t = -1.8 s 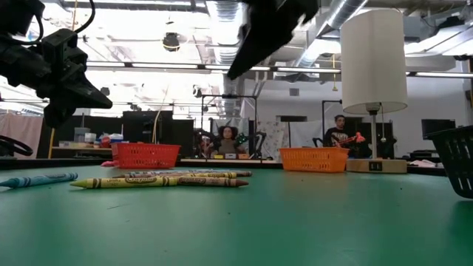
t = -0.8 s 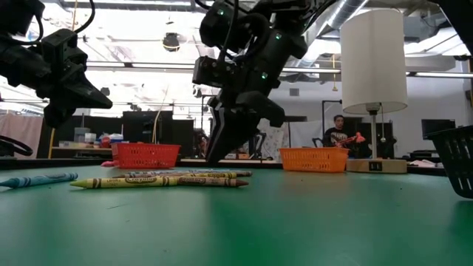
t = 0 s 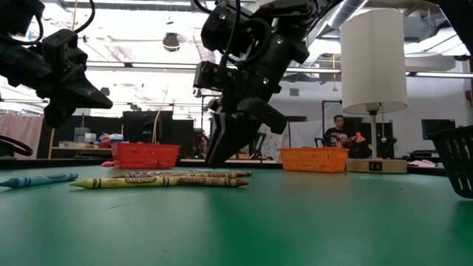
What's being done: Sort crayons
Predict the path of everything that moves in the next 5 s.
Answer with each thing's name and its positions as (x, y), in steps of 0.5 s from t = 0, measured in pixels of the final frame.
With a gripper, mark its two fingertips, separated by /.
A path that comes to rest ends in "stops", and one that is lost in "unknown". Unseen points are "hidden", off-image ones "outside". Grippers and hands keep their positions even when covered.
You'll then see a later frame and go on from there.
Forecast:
yellow crayon: (203, 174) (203, 174) (203, 174) (207, 174) (211, 174) (214, 174) (214, 174) (215, 174) (217, 174) (218, 174) (213, 132)
yellow crayon: (198, 176) (198, 176) (198, 176) (201, 176) (206, 177) (213, 179) stops
robot's right gripper: (211, 165)/(208, 162) (211, 164)/(208, 159) (188, 148)/(188, 148) (204, 161)/(200, 158) (220, 180)/(215, 176) (217, 150)/(211, 147) (220, 159)/(214, 157) (232, 176)/(226, 172) (240, 198)/(235, 194) (236, 188)/(236, 188) (220, 132)/(220, 132)

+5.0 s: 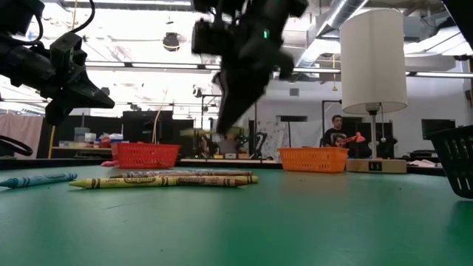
robot's right gripper: (220, 132)/(220, 132) (265, 18)/(265, 18) outside outside outside outside outside (312, 47)/(307, 57) (223, 116)/(222, 120) (228, 181)/(226, 180) (210, 154)/(209, 154)

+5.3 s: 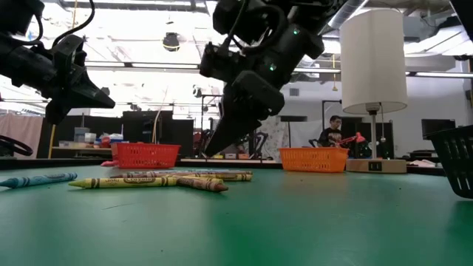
yellow crayon: (210, 177) (210, 177) (208, 180) (206, 181) (205, 181) (205, 181) (204, 181) (203, 182) (202, 182) (211, 166) (250, 108)
robot's right gripper: (208, 154)/(207, 154) (216, 166)/(215, 164) (215, 183)/(214, 180) (202, 146)/(204, 147) (199, 130)/(205, 131) (199, 168)/(206, 166) (199, 183)/(206, 182) (195, 155)/(202, 155) (201, 186)/(208, 184) (212, 189)/(213, 189) (231, 116)/(231, 116)

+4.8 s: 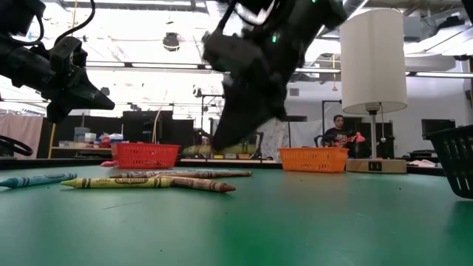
yellow crayon: (220, 149) (295, 46) hidden hidden hidden hidden hidden hidden hidden hidden hidden
robot's right gripper: (218, 150)/(218, 150) (289, 47)/(289, 47) outside outside outside outside (339, 21)/(334, 32) (247, 102)/(244, 104) (236, 155)/(232, 155) (241, 164)/(237, 163) (245, 179)/(242, 177)

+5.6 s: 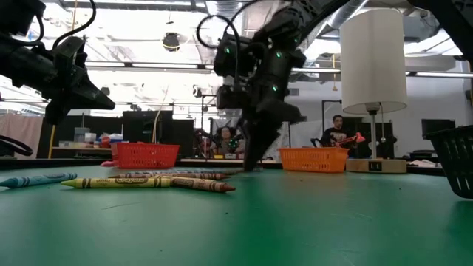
reddish brown crayon: (236, 171) (202, 126) (167, 81) (158, 111) (155, 124) (155, 126) hidden hidden hidden hidden hidden
robot's right gripper: (246, 170)/(246, 170) (193, 105)/(193, 105) (170, 86)/(170, 86) (156, 106)/(156, 106) (155, 123)/(157, 123) (150, 117)/(154, 119) (171, 115)/(171, 116) (167, 155)/(166, 155) (179, 169)/(178, 168) (171, 156)/(170, 154) (176, 176)/(175, 174)

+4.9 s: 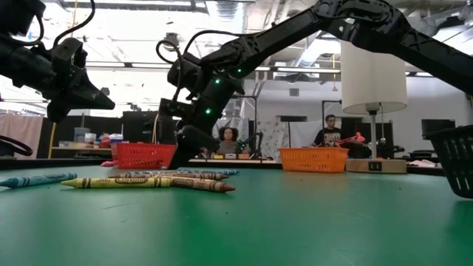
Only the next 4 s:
dark crayon: (173, 171) (162, 167) (162, 169) (163, 166) (164, 163) (220, 78) (265, 10) hidden hidden
robot's right gripper: (173, 174)/(173, 172) (168, 147)/(172, 147) (157, 147)/(164, 147) (166, 172)/(172, 172) (163, 159)/(163, 159) (210, 93)/(210, 93) outside (472, 19)/(472, 19) outside

